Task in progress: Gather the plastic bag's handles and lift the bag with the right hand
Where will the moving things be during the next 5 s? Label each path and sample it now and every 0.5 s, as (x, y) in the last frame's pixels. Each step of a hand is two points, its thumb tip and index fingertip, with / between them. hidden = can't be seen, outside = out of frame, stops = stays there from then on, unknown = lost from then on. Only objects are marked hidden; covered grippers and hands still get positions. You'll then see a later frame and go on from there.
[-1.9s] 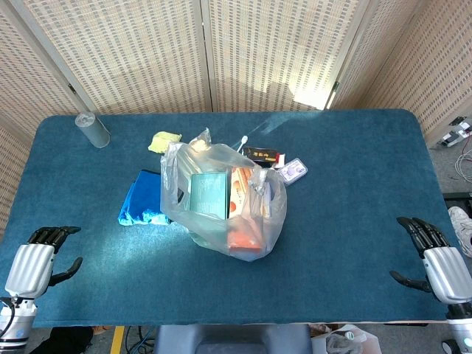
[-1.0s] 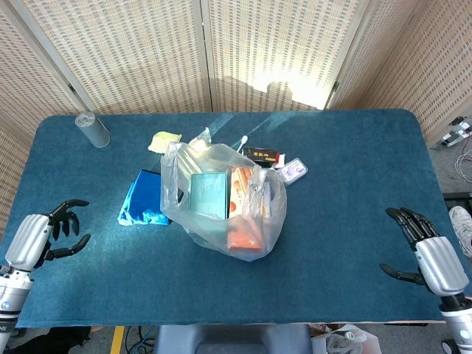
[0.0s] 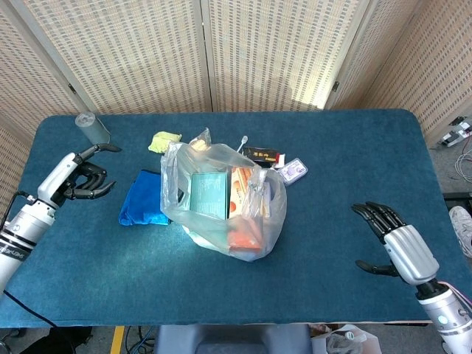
left hand: (115, 181)/(121, 150) (121, 170)/(121, 132) (135, 161)/(131, 115) (159, 160)/(156, 106) (178, 171)/(184, 105) (192, 153)/(192, 98) (192, 146)/(192, 94) (191, 147)/(191, 94) (191, 147)/(190, 94) (192, 147)/(192, 91) (203, 153)/(206, 97)
right hand: (355, 262)/(351, 207) (355, 263)/(351, 208) (353, 263)/(350, 209) (350, 263)/(346, 209) (344, 263)/(340, 208) (317, 265)/(308, 205) (289, 265)/(274, 201) (276, 259)/(261, 191) (252, 251)/(230, 187) (231, 248)/(207, 185) (215, 247)/(195, 182)

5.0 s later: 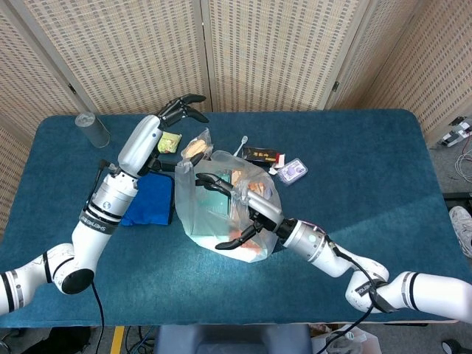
left hand: (203, 153)/(206, 97) (226, 164)/(234, 109) (245, 172)/(254, 116) (245, 172)/(254, 114) (236, 169)/(243, 112) (210, 160)/(213, 105) (179, 159)/(179, 101) (170, 171)/(171, 109) (180, 183)/(183, 122) (165, 191)/(168, 128) (139, 191)/(138, 127)
right hand: (215, 247)/(195, 182) (208, 247)/(195, 184) (204, 249)/(189, 191) (204, 250)/(186, 212) (204, 253)/(192, 230) (208, 252)/(204, 238) (212, 243)/(206, 231) (213, 237)/(207, 226) (214, 239)/(208, 228) (218, 240)/(210, 228) (221, 230)/(211, 221)

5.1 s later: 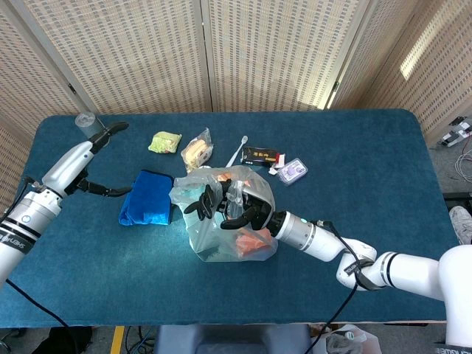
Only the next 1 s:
left hand: (132, 189)/(128, 125) (120, 195)/(116, 130) (118, 201)/(115, 138)
right hand: (221, 226)/(210, 218) (215, 193)/(190, 208) (216, 153)/(204, 142)

